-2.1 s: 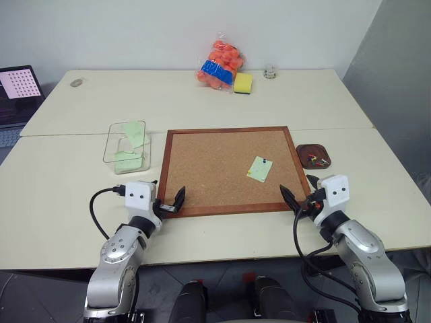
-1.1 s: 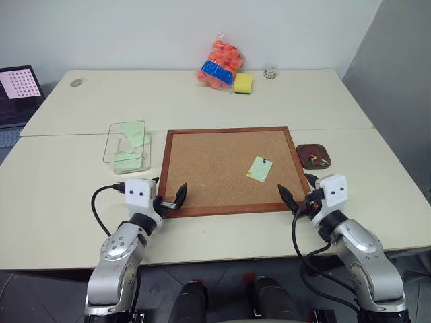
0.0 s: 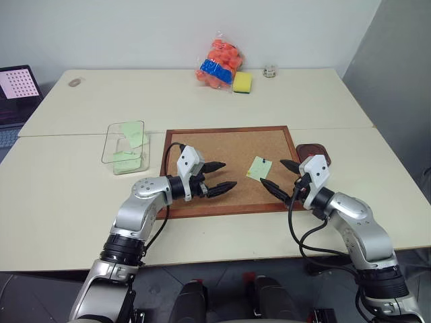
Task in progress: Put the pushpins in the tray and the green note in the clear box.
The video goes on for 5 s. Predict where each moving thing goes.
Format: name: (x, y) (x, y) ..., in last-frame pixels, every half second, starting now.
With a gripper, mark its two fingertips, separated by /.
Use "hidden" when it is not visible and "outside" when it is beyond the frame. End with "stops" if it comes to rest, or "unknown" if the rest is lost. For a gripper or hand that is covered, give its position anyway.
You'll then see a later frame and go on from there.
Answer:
left gripper: (226, 164)/(237, 182) (231, 172)/(235, 181) (235, 178)/(235, 179) (232, 183)/(232, 185) stops
right gripper: (260, 178)/(279, 160) (260, 171)/(281, 155) (258, 164)/(279, 151) (252, 164)/(271, 153) (249, 161)/(261, 154) (253, 157)/(256, 154) (255, 151)/(255, 150) (279, 146)/(281, 144) (298, 145)/(304, 142) (294, 146)/(309, 140) (267, 154)/(287, 144)

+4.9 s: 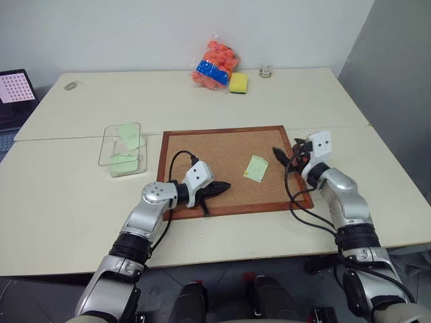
white pushpin: (257, 179) (257, 179) (257, 179) hidden hidden hidden hidden hidden (298, 149) stops
right gripper: (273, 147)/(294, 139) (242, 184)/(257, 167) (241, 185)/(254, 170) (250, 178)/(253, 174) (251, 174)/(252, 173) (251, 166)/(252, 164) (275, 151)/(276, 150) (302, 139)/(310, 137) (301, 142)/(320, 137) (272, 156)/(290, 146) (243, 170)/(260, 156)

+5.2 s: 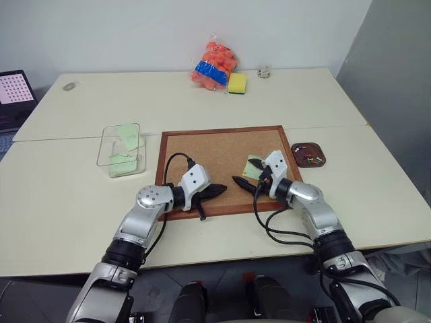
green note: (254, 168) (254, 168) (254, 168) (257, 164) (257, 161) (255, 157) (254, 149) (245, 157) (241, 160) stops
left gripper: (227, 186)/(227, 188) (226, 186)/(226, 188) (226, 186)/(226, 188) (227, 187)/(227, 188) (228, 186)/(228, 188) (229, 175)/(234, 181) (229, 158)/(243, 170) (232, 153)/(246, 164) (236, 156)/(243, 161) (240, 161)/(240, 162) (236, 161)/(237, 163)
right gripper: (232, 176)/(248, 159) (231, 172)/(240, 163) (235, 169)/(237, 166) (237, 159)/(238, 157) (239, 150)/(239, 148) (239, 142)/(240, 140) (239, 132)/(240, 130) (231, 140)/(232, 138) (227, 142)/(228, 140) stops

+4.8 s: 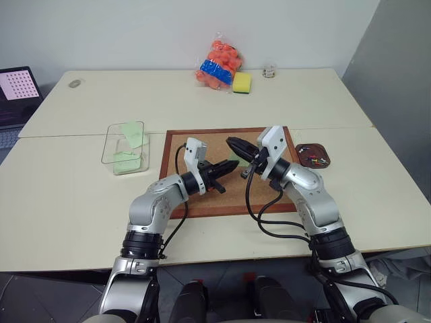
green note: (240, 156) (239, 159) (245, 157) (243, 160) (241, 164) (240, 166) (242, 167) (246, 169) (260, 178) (256, 173) (237, 155)
left gripper: (238, 161)/(239, 162) (232, 161)/(234, 164) (231, 164)/(237, 170) (234, 163)/(238, 167) (237, 162)/(239, 164) (240, 162)/(240, 163) (241, 163)/(242, 164) (244, 165)/(244, 166) (258, 174)/(258, 176) (254, 169)/(254, 171) (235, 151)/(235, 152)
right gripper: (226, 140)/(227, 138) (228, 138)/(229, 136) (236, 135)/(238, 133) (231, 139)/(233, 137) (226, 144)/(227, 142) (222, 146)/(224, 144) (229, 146)/(230, 144) (258, 138)/(260, 136) (311, 132)/(317, 130) (308, 139)/(329, 135) (287, 139)/(308, 132)

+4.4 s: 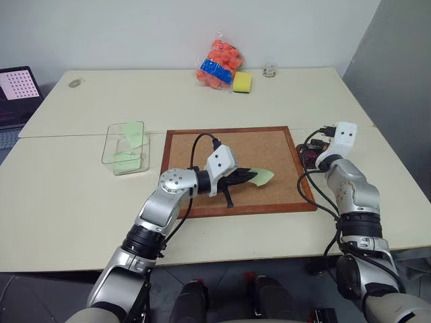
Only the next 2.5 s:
green note: (259, 176) (241, 158) (223, 140) (194, 122) hidden hidden
left gripper: (257, 172)/(257, 174) (238, 154)/(239, 156) (220, 136)/(221, 138) (182, 120)/(189, 121) (158, 122)/(179, 123) (138, 124)/(171, 125)
right gripper: (312, 139)/(333, 136) (291, 139)/(313, 133) (270, 138)/(292, 129) (248, 144)/(268, 129) (243, 152)/(263, 135) (239, 158)/(258, 140)

